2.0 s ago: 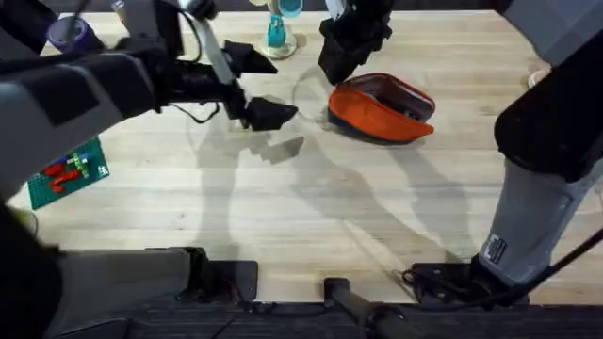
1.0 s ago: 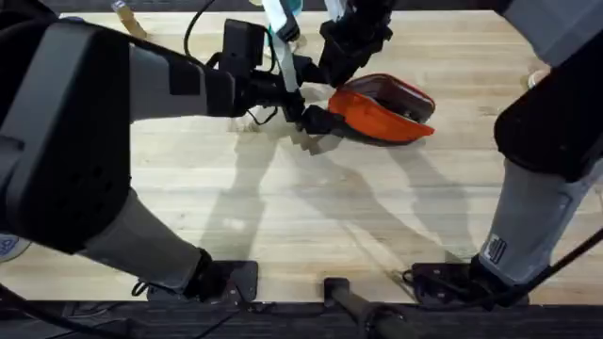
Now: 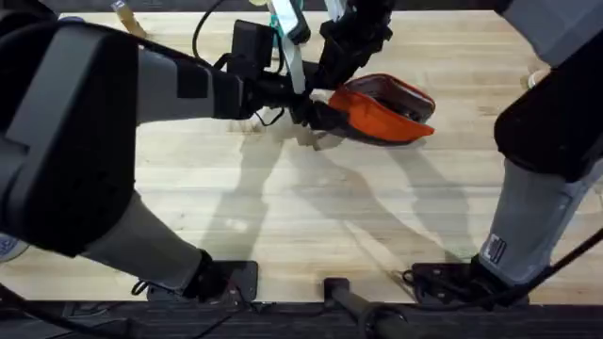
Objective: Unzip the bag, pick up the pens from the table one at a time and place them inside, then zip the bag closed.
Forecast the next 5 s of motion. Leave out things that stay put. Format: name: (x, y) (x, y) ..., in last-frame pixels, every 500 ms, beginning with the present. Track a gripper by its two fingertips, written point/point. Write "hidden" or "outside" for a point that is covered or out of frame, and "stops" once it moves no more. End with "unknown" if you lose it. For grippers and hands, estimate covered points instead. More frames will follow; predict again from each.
robot's left gripper: (339, 89)/(349, 110) (345, 98)/(346, 98) (346, 98)/(346, 98) (346, 98)/(346, 98) (347, 96)/(347, 96) (343, 101)/(343, 101) (343, 101)/(343, 101) (337, 86)/(350, 114) (321, 81)/(337, 109) (296, 79)/(312, 108) (295, 80)/(310, 110)
robot's right gripper: (336, 82)/(336, 82) (337, 84)/(337, 83) (339, 84)/(339, 84) (339, 84)/(340, 84) (351, 75)/(351, 75) (370, 58)/(370, 58) (371, 57)/(382, 51) (355, 67)/(399, 42) (354, 65)/(398, 40) (348, 58)/(393, 35) (322, 52)/(368, 31)

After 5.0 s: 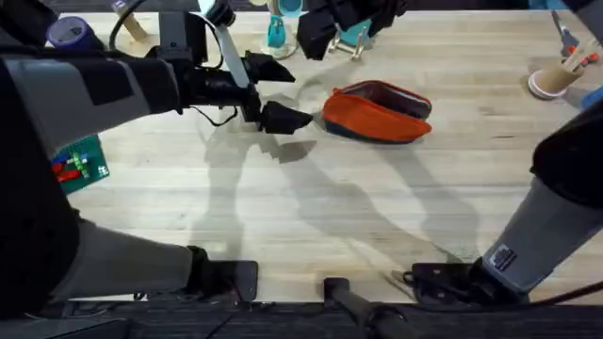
robot's right gripper: (322, 52)/(368, 31) (319, 55)/(368, 44) (322, 73)/(368, 60) (317, 88)/(361, 76) (320, 95)/(359, 84) (325, 98)/(356, 88) (330, 96)/(350, 90) (328, 97)/(352, 87) (313, 76)/(355, 60) (313, 77)/(355, 61) (312, 91)/(352, 74)

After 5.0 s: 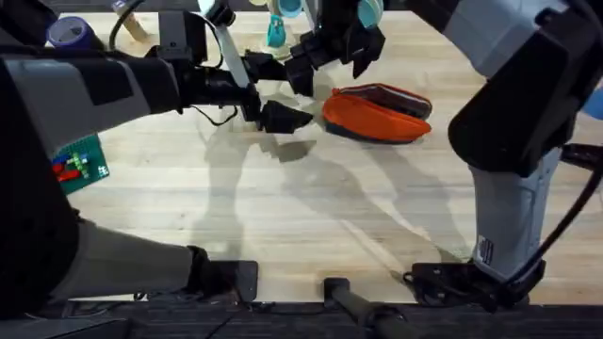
robot's left gripper: (295, 79)/(310, 109) (295, 79)/(310, 109) (295, 79)/(310, 109) (295, 79)/(310, 109) (295, 79)/(310, 109) (302, 82)/(316, 112) (310, 87)/(324, 118) (313, 87)/(327, 119) (327, 81)/(336, 116) (337, 85)/(343, 121) (339, 96)/(341, 106)
robot's right gripper: (312, 91)/(352, 74) (313, 100)/(348, 85) (328, 98)/(334, 95) (331, 96)/(331, 96) (333, 88)/(334, 87) (337, 82)/(337, 82) (339, 81)/(339, 81) (339, 80)/(339, 80) (340, 79)/(340, 79) stops

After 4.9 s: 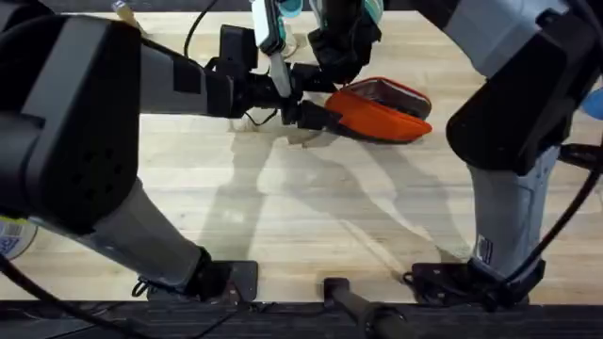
robot's left gripper: (338, 93)/(342, 110) (340, 100)/(340, 100) (340, 100)/(340, 100) (341, 101)/(341, 101) (341, 101)/(341, 101) (341, 101)/(341, 101) (340, 100)/(340, 100) (334, 99)/(334, 99) stops
robot's right gripper: (344, 78)/(344, 78) (344, 79)/(344, 79) (345, 79)/(345, 79) (354, 78)/(354, 78) (362, 78)/(362, 78) (371, 78)/(371, 78) (375, 77)/(375, 77) (409, 61)/(409, 61) (422, 44)/(442, 38) (440, 7)/outside (491, 44)/(567, 39)

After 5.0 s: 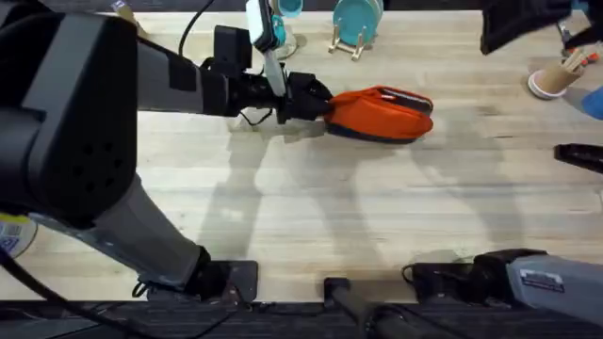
robot's right gripper: (491, 44)/(567, 39) (433, 62)/(465, 77) (398, 79)/(424, 95) (376, 88)/(403, 102) (359, 80)/(384, 94) (359, 87)/(388, 99) (344, 90)/(373, 101) (349, 75)/(369, 94) (355, 71)/(369, 90) (367, 50)/(378, 69) (376, 83)/(401, 97)

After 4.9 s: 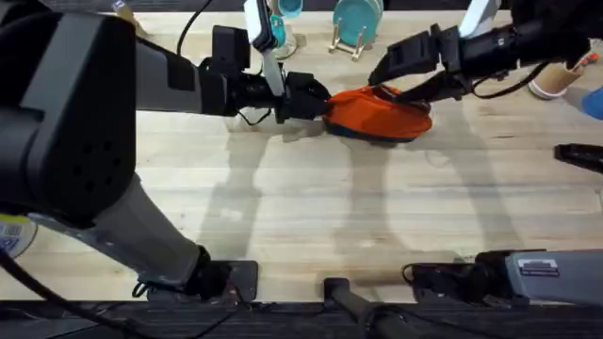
robot's right gripper: (373, 79)/(395, 95) (378, 94)/(410, 101) (364, 95)/(397, 103) (350, 83)/(381, 99) (337, 82)/(366, 100) (333, 77)/(360, 96) (340, 56)/(367, 73) (345, 71)/(381, 82) (351, 82)/(400, 91) (338, 95)/(386, 109) (327, 103)/(371, 117)

